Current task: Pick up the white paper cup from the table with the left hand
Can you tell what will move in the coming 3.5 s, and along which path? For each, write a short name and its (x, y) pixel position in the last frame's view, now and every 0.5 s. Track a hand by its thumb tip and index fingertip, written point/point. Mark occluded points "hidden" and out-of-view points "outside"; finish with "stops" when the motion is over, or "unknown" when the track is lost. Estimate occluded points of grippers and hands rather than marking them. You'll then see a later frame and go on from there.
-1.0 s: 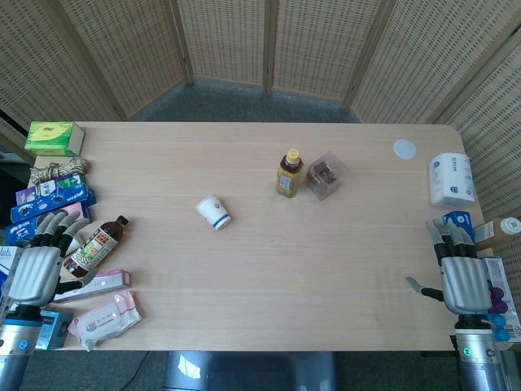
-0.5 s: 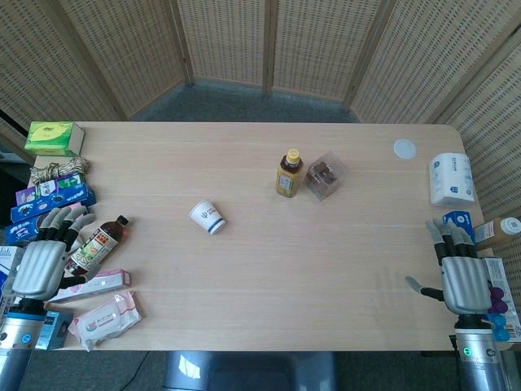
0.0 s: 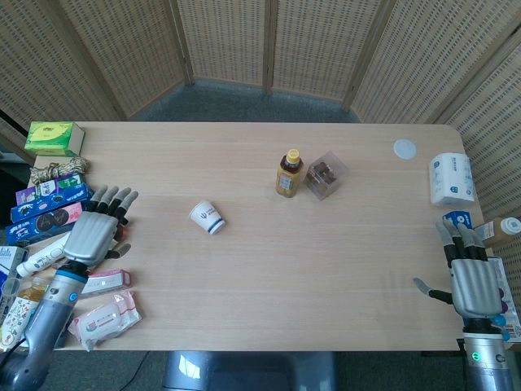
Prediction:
white paper cup: (208, 217) (212, 213) (211, 214) (214, 211) (212, 213) (210, 213) (200, 197) (163, 180)
left robot hand: (129, 245)/(137, 193) (171, 231)/(188, 184) (198, 224)/(217, 182) (218, 226)/(234, 191) (211, 226)/(221, 198) (208, 224)/(217, 200) (202, 210)/(206, 181) (172, 195)/(170, 162)
right robot hand: (414, 279)/(438, 222) (436, 283)/(466, 227) (454, 284)/(489, 229) (462, 285)/(501, 231) (462, 285)/(500, 231) (459, 283)/(497, 229) (448, 282)/(482, 228) (437, 283)/(470, 229)

